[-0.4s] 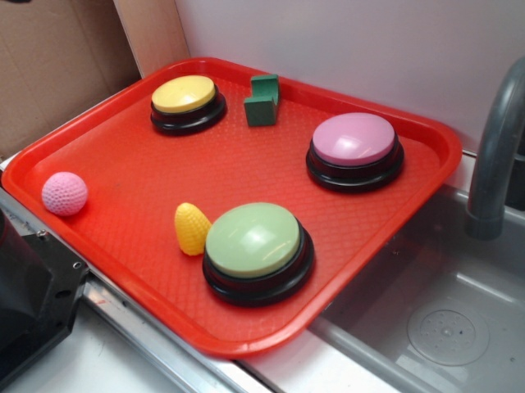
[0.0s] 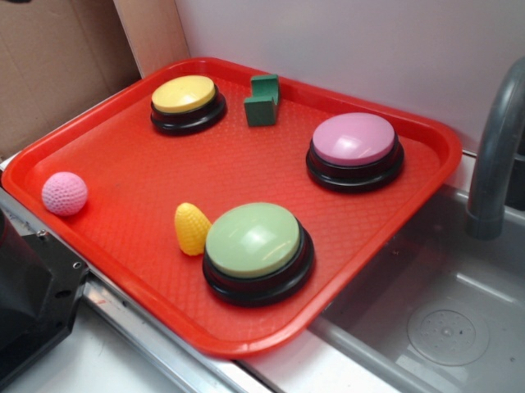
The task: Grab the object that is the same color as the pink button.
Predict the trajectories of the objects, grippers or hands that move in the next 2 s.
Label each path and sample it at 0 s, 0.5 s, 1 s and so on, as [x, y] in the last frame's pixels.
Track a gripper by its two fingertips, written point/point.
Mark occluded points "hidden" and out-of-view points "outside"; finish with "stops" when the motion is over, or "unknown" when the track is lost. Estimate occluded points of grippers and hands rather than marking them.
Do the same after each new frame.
pink dimpled ball: [65, 194] [65, 194] [65, 194] [63, 182] [56, 124]
robot's right gripper: outside/[29, 3] [33, 91]/[70, 107] [60, 166]/[91, 186] [70, 195]/[97, 217] [69, 130]/[92, 147]

